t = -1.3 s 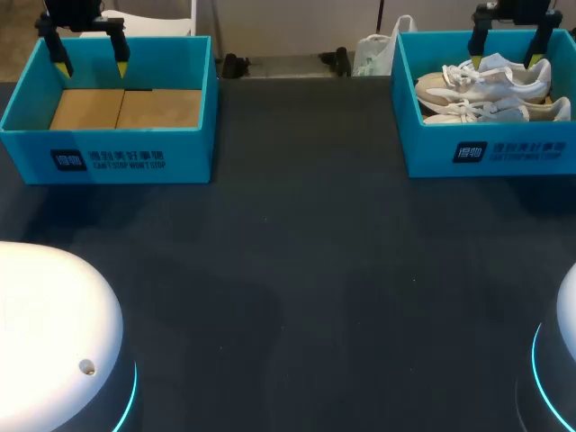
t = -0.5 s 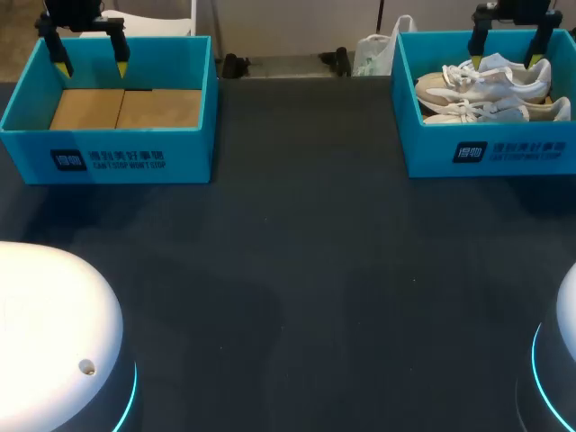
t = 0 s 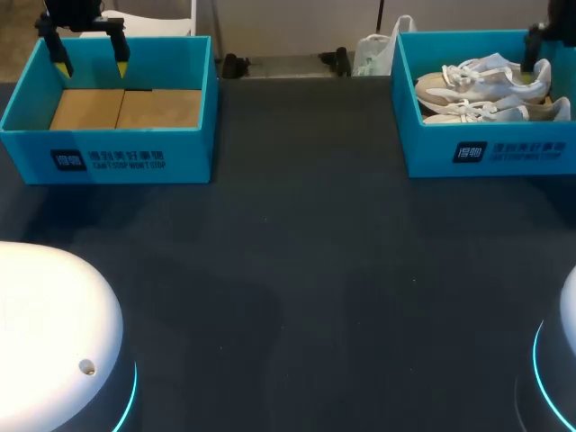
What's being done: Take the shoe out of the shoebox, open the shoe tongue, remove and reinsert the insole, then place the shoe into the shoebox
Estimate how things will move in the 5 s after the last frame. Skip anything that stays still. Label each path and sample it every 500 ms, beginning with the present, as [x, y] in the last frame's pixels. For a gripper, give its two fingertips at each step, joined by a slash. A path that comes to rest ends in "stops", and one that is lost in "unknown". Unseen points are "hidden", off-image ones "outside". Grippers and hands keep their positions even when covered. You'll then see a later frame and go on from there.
white sneaker: [494, 120] [494, 120] [494, 120] [494, 120] [496, 119] [498, 119] [503, 95] [508, 72] [511, 55] [510, 52] [506, 52]
robot's right gripper: [529, 85]/outside [545, 105]/outside [552, 112]/outside [549, 120]/[574, 118] [550, 132]/[570, 130] [563, 128]/[569, 127] outside outside outside outside outside

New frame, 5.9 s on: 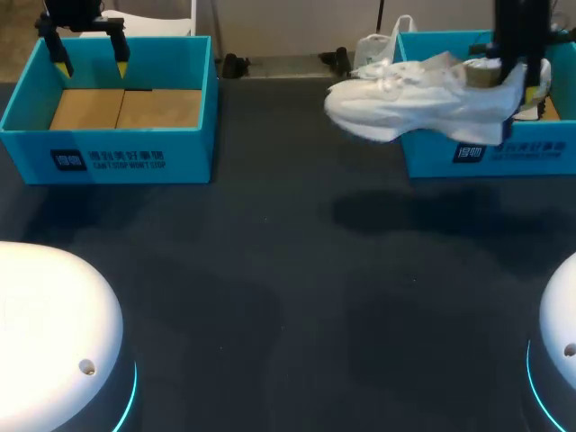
white sneaker: [427, 99] [366, 159] [327, 206] [316, 217] [311, 228] [311, 259] [312, 269] stops
black insole: hidden hidden [335, 206] [324, 218] [319, 229] [319, 258] [320, 267] stops
robot's right gripper: [516, 104]/[523, 103] [460, 157]/[467, 156] [426, 216]/[434, 215] [417, 214]/[424, 213] [401, 225]/[407, 224] [397, 247]/[404, 246] [394, 263]/[400, 262] [375, 259]/[414, 255] [367, 240]/[413, 219] [376, 245]/[408, 213] [399, 256]/[412, 216]

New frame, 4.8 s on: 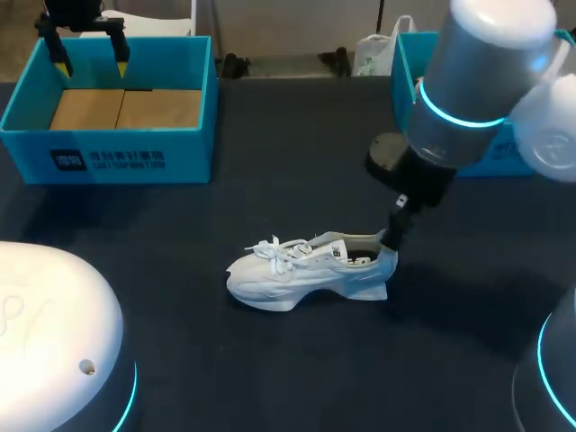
robot's right gripper: [390, 250]/[412, 214] [407, 261]/[405, 218] [416, 260]/[407, 217] [422, 274]/[418, 234] [421, 276]/[419, 237] [415, 273]/[413, 234] [390, 277]/[389, 240] [380, 286]/[378, 249] [366, 290]/[364, 252] [364, 289]/[361, 256] [364, 288]/[361, 256]

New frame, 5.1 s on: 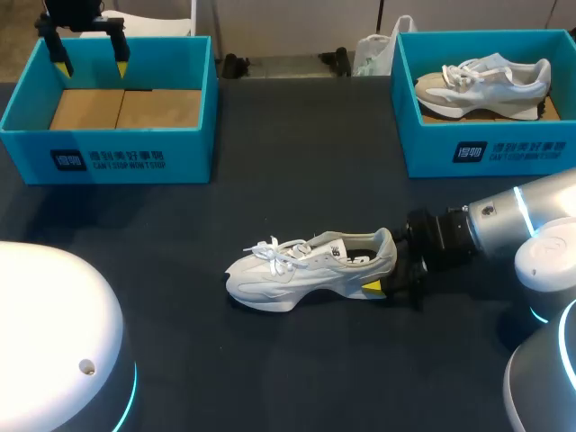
robot's left gripper: [74, 75]/[121, 74] [88, 90]/[137, 84] [125, 127]/[176, 119] [171, 167]/[223, 156] [219, 210]/[273, 206] [239, 221]/[292, 218] [246, 222]/[299, 221] [280, 232]/[331, 234] [302, 243]/[352, 246] [303, 248]/[350, 252] [295, 250]/[340, 257]

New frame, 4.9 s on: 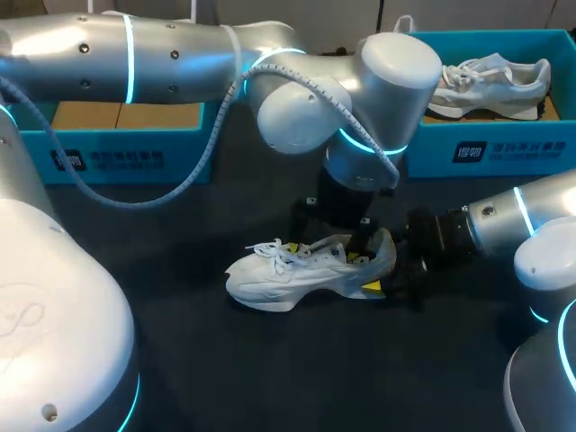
robot's left gripper: [297, 251]/[343, 257] [281, 245]/[326, 255] [290, 246]/[307, 249] [277, 241]/[279, 241] [255, 255]/[257, 255] [239, 268]/[245, 267] [217, 271]/[259, 263] [214, 256]/[265, 255] [239, 212]/[285, 229] [264, 198]/[294, 234] [296, 194]/[303, 240]

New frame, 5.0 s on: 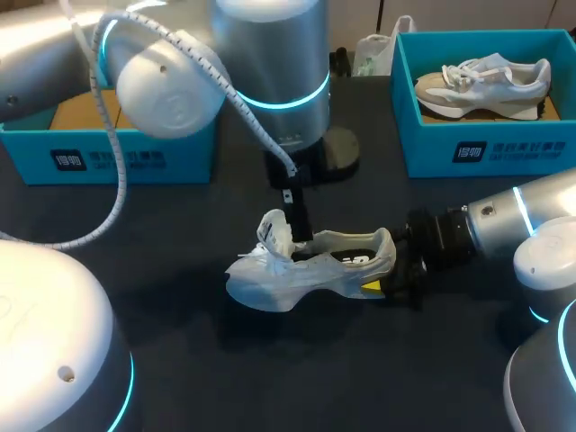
black insole: [320, 266] [320, 266] [320, 266] [320, 266] [320, 266] [320, 266] [320, 266] [320, 266] [320, 265] [319, 257] [317, 252]
robot's left gripper: [296, 194]/[303, 240] [323, 227]/[322, 240] [342, 247]/[342, 248] [344, 246]/[344, 246] [346, 252]/[346, 253] [341, 268]/[341, 269] [340, 259]/[336, 280] [338, 262]/[336, 281] [334, 271]/[334, 272] [325, 258]/[325, 258] [320, 248]/[320, 249]

